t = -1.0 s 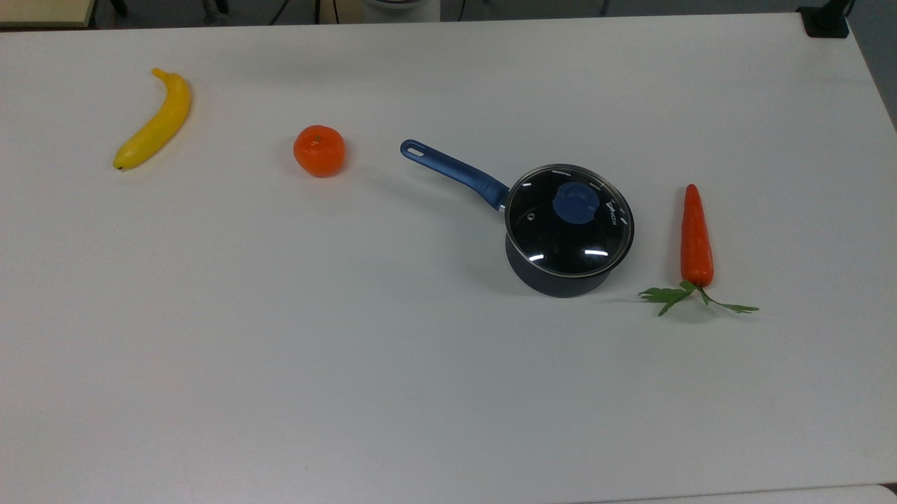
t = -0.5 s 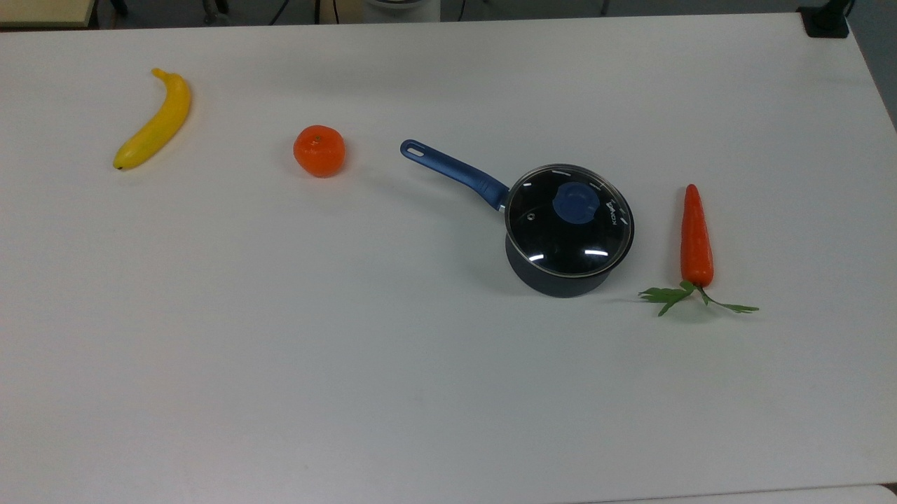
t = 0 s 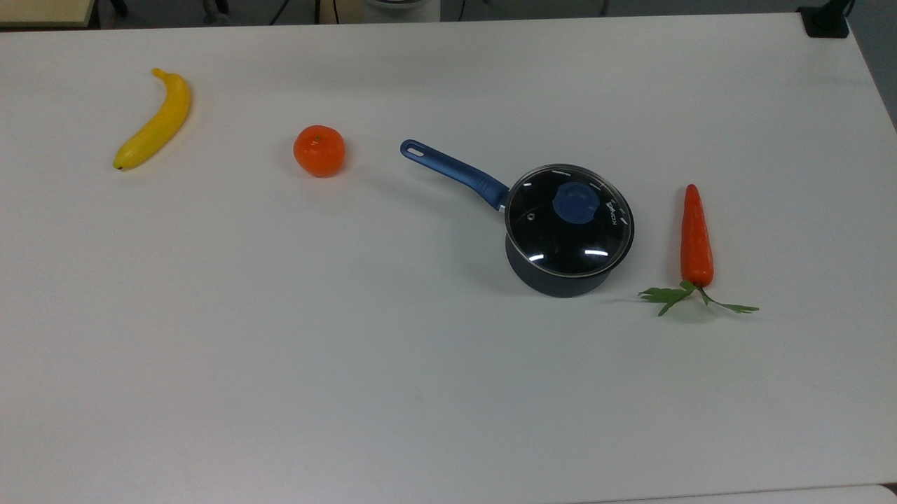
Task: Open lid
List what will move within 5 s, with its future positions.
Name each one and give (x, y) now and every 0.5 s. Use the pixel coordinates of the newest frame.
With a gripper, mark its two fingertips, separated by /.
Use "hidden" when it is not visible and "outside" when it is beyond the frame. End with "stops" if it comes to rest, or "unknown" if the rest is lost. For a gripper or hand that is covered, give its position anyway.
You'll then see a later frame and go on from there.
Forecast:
black two-finger gripper: outside outside (367, 101)/(451, 115) (483, 150)/(562, 161) (527, 176)/(602, 192) (537, 186)/(609, 205) (546, 193)/(603, 209) (552, 195)/(598, 209) stops

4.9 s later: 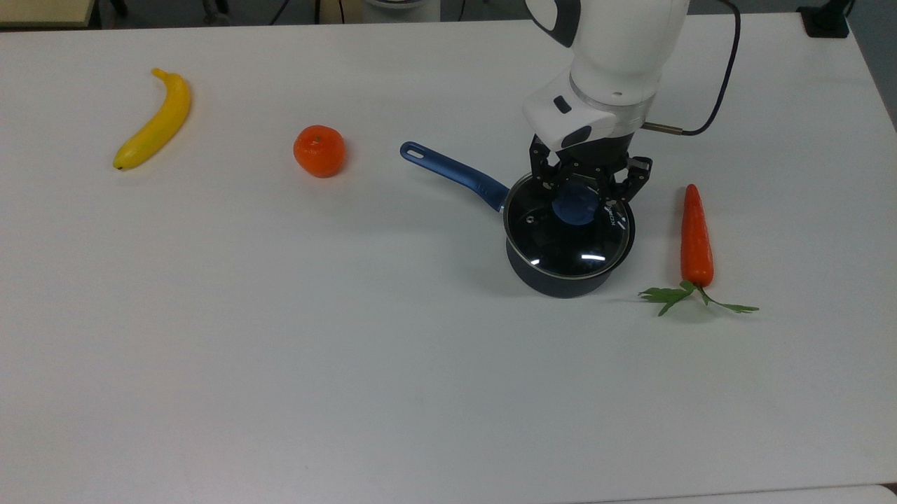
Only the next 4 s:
glass lid with blue knob: (566, 224) (563, 217) (453, 234) (342, 243) (332, 264) (337, 271) stops
black two-finger gripper: (554, 197)/(598, 210) (548, 188)/(596, 202) (437, 205)/(484, 223) (323, 216)/(365, 237) (313, 240)/(352, 260) (318, 248)/(357, 268) (316, 250)/(361, 271) (304, 192)/(367, 217) (300, 104)/(376, 127)

